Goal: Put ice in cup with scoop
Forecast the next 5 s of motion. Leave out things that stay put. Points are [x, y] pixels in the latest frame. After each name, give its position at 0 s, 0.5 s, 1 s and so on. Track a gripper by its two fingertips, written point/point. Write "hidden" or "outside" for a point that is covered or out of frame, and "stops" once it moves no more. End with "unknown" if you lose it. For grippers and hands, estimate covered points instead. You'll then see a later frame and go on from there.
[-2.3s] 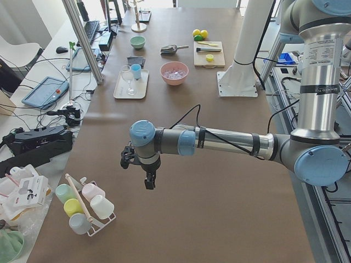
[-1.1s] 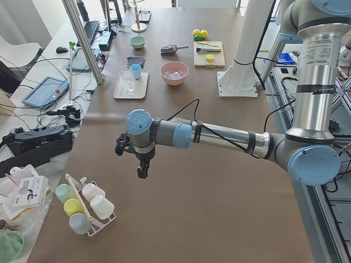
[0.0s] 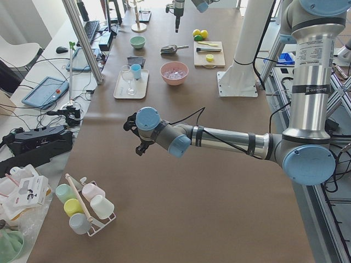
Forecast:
robot's left gripper: [143, 152]/[155, 138] [148, 141]/[161, 131] [153, 128]/[167, 121] [153, 116]/[167, 114] [158, 105]/[172, 104] [160, 104]/[173, 104] [162, 105]/[175, 105] [163, 103]/[176, 102] [161, 99]/[174, 99] [157, 95]/[171, 96] [155, 93]/[168, 94]
robot's right gripper: [177, 32]/[178, 27] [183, 43]/[183, 37] [183, 48]/[183, 43] [185, 51]/[185, 45] [187, 51]/[186, 45] [186, 51]/[186, 46] stops

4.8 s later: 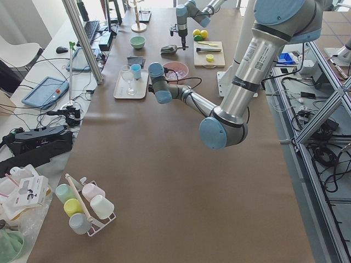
metal scoop: [171, 49] [171, 49] [168, 43] [164, 37] [160, 31] [168, 32] [176, 35] [182, 40] [182, 45] [180, 51] [181, 54]
robot's left gripper: [155, 93]/[168, 94] [156, 91]/[169, 92] [159, 90]/[172, 91] [165, 87]/[178, 89] [166, 88]/[178, 89] [166, 89]/[178, 90] [165, 89]/[177, 90] stops
robot's right gripper: [185, 50]/[185, 47] [185, 50]/[184, 48] [185, 46]/[185, 44] [177, 34]/[176, 32] [174, 29]/[172, 28] [176, 26]/[174, 25] [184, 23]/[182, 22] [191, 26]/[188, 26] [190, 30]/[187, 29] [188, 35]/[185, 34] [188, 38]/[186, 37]

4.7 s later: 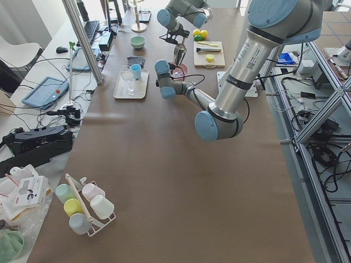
metal scoop: [180, 53] [181, 55] [181, 56] [180, 57] [179, 59] [178, 60] [178, 61] [177, 63] [177, 65] stops
robot's right gripper: [188, 36]/[186, 36] [189, 38]/[186, 38] [189, 40]/[186, 39] [188, 41]/[185, 41] [187, 42]/[185, 42] [186, 44]/[184, 44] [185, 46]/[183, 45] [183, 50]/[181, 49] [185, 53]/[182, 53] [184, 55]/[181, 55] [184, 56]/[181, 56]

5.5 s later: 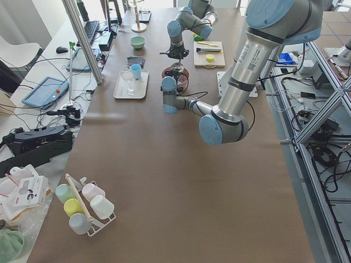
robot's right gripper: [183, 58]/[181, 58] [183, 58]/[181, 58] [184, 59]/[181, 58] [184, 57]/[182, 56] [186, 54]/[183, 53] [185, 54]/[183, 54] [184, 56]/[182, 55] [184, 56]/[182, 55] [188, 52]/[185, 52] [192, 56]/[190, 55] [191, 58]/[189, 58]

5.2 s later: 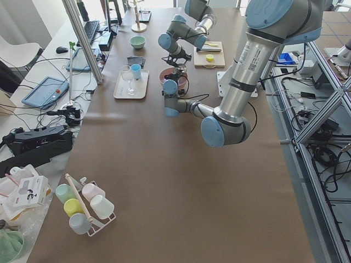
metal scoop: [179, 71] [179, 71] [179, 70] [179, 67] [178, 66] [177, 68] [176, 69] [175, 72] [173, 74] [172, 74] [170, 74]
robot's right gripper: [191, 60]/[189, 59] [191, 60]/[189, 59] [192, 57]/[190, 56] [193, 53]/[191, 52] [191, 53]/[189, 52] [189, 54]/[187, 53] [187, 56]/[185, 55] [185, 60]/[183, 59] [184, 62]/[181, 61] [181, 62]/[179, 62] [179, 63]/[176, 63]

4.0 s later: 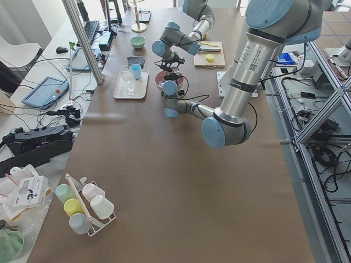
metal scoop: [173, 75] [172, 74] [170, 74] [171, 72] [173, 69] [174, 65] [174, 58] [173, 50] [167, 49] [160, 47] [155, 48]
robot's right gripper: [183, 62]/[181, 61] [181, 62]/[179, 62] [179, 63]/[176, 63] [180, 60]/[178, 59] [180, 61]/[177, 60] [182, 58]/[179, 57] [184, 55]/[181, 55] [181, 49]/[178, 49] [177, 43]/[175, 42] [175, 41]/[173, 40] [171, 42]/[170, 41]

